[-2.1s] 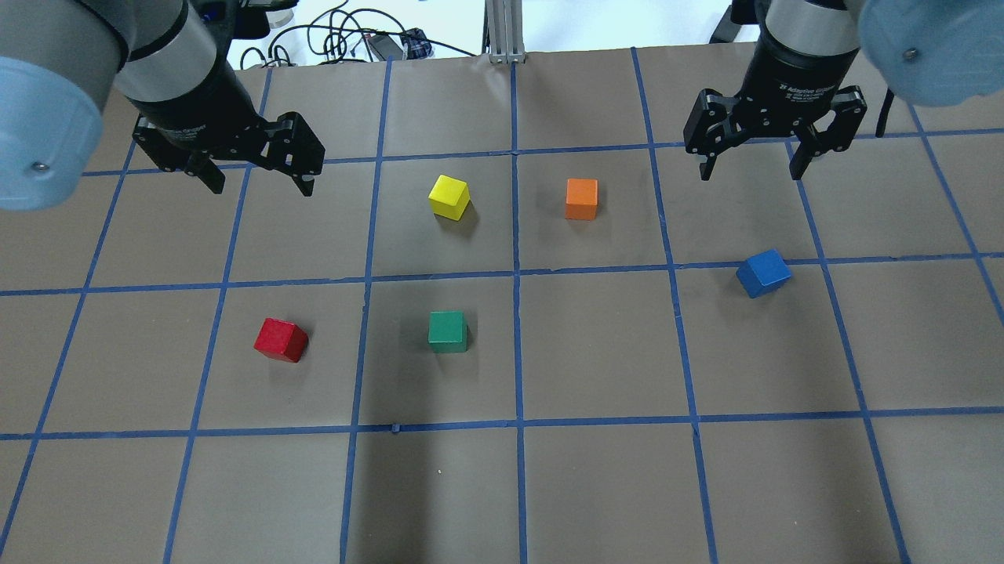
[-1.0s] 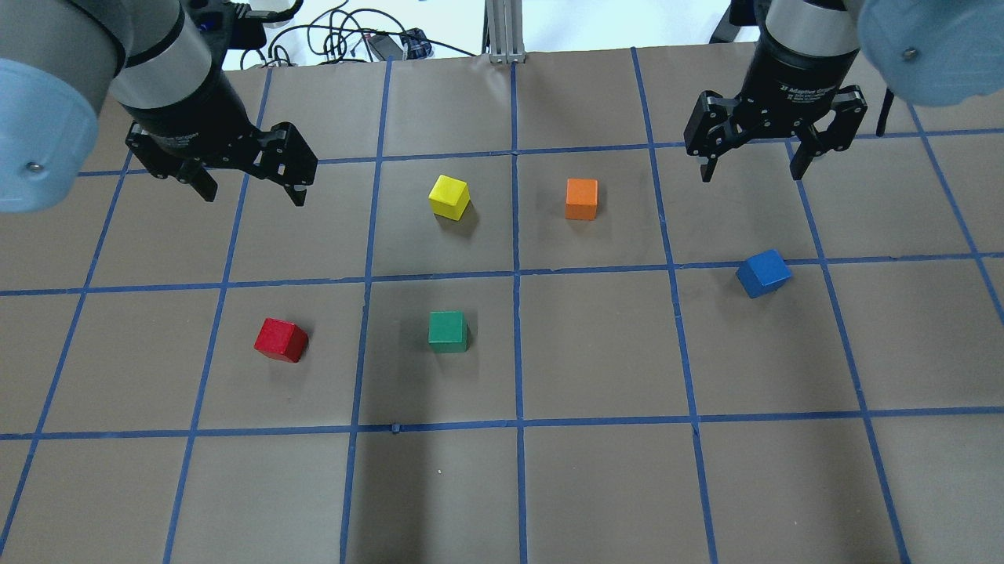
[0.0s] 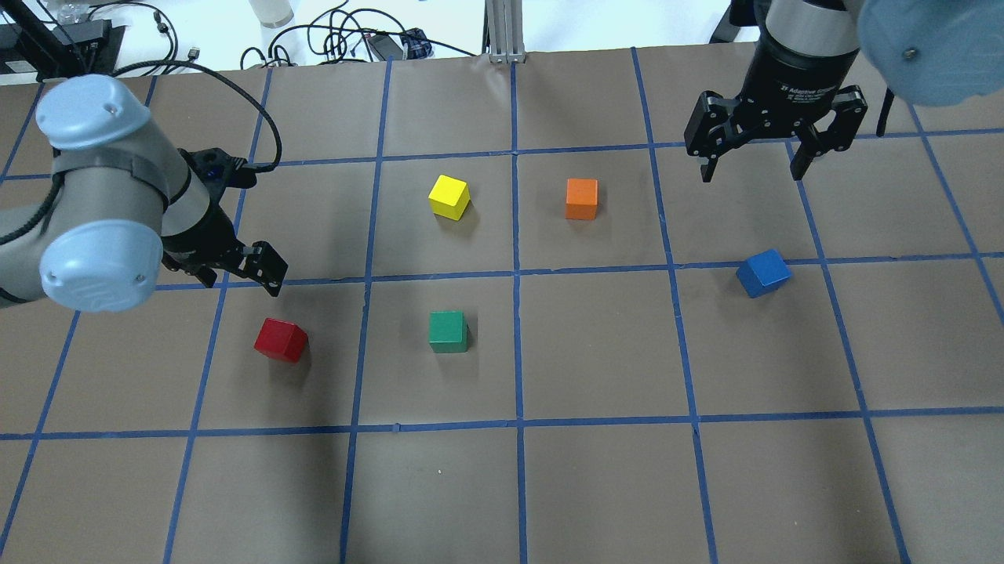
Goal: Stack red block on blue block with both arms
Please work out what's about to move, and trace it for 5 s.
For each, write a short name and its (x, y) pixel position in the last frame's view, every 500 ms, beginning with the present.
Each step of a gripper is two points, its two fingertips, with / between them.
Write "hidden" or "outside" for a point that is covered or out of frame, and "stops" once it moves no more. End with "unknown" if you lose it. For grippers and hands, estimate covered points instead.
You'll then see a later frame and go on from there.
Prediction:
red block: (281, 340) (280, 339) (280, 339) (302, 302) (352, 245) (437, 252) (503, 257) stops
robot's left gripper: (215, 284)/(275, 291) (240, 318)/(295, 325) (256, 338)/(308, 344) (266, 309)/(298, 313) (346, 236)/(380, 237) (453, 234)/(487, 235) (487, 255)/(521, 257) (477, 241)/(531, 244) (383, 202)/(441, 208) (268, 184)/(336, 193) (236, 171)/(311, 180)
robot's right gripper: (708, 176)/(791, 174) (708, 176)/(791, 174) (708, 176)/(791, 175) (708, 176)/(790, 175) (709, 177)/(791, 175) (709, 178)/(791, 175) (709, 179)/(791, 176) (709, 179)/(791, 175) (709, 169)/(792, 166) (700, 169)/(781, 168) (635, 166)/(708, 159)

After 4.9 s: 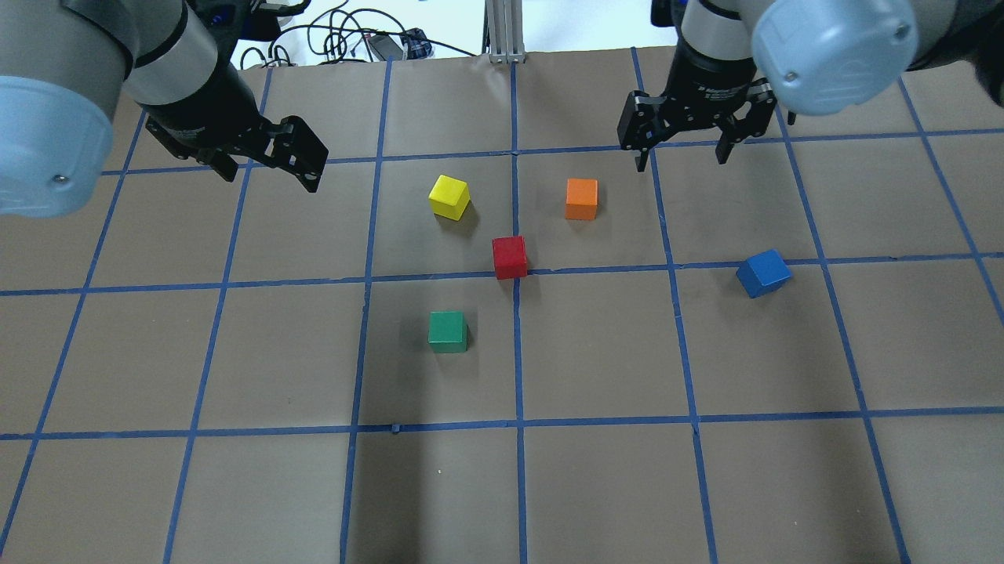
red block: (510, 257) (510, 257) (510, 257) (510, 257) (510, 257) (510, 257) (519, 244) (567, 212) (683, 197) (757, 224) (768, 232)
robot's left gripper: (238, 175)/(313, 184) (224, 183)/(301, 191) (228, 199)/(305, 207) stops
robot's right gripper: (645, 165)/(719, 159) (581, 180)/(647, 171) (531, 204)/(592, 195) (493, 229)/(549, 223) (486, 244)/(540, 238) (491, 252)/(537, 248) (497, 241)/(529, 240) (549, 205)/(585, 205) (659, 193)/(698, 190) (741, 219)/(776, 212) (755, 232)/(787, 221)

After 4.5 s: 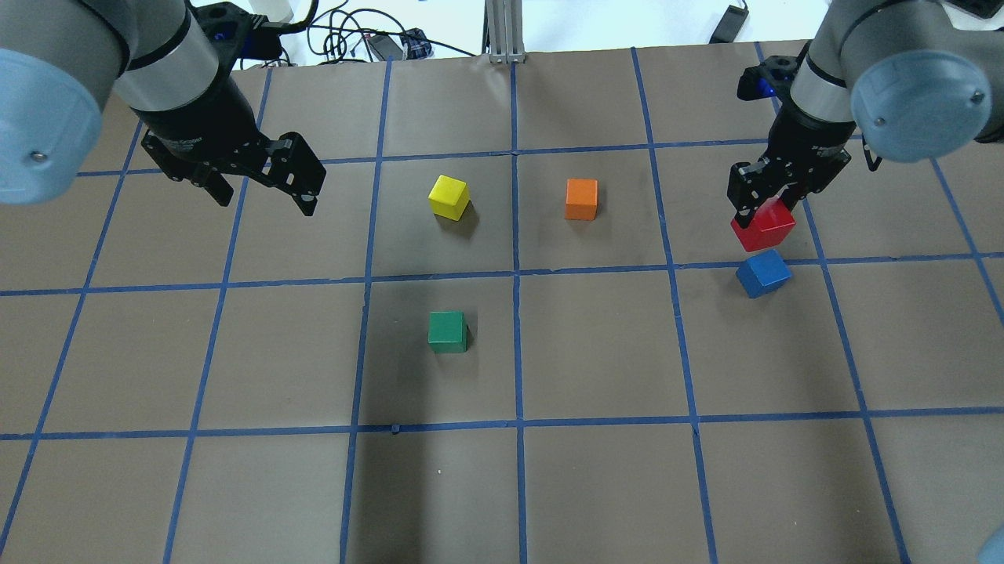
red block: (762, 226) (768, 233) (774, 240) (778, 247) stops
robot's right gripper: (742, 220)/(777, 212) (756, 233)/(787, 221) (761, 238)/(791, 226) (762, 246)/(792, 234) (764, 249)/(794, 239) (763, 250)/(793, 239) (761, 250)/(795, 239) (760, 246)/(813, 228) (772, 220)/(836, 207) (717, 193)/(794, 184) (686, 190)/(765, 192)

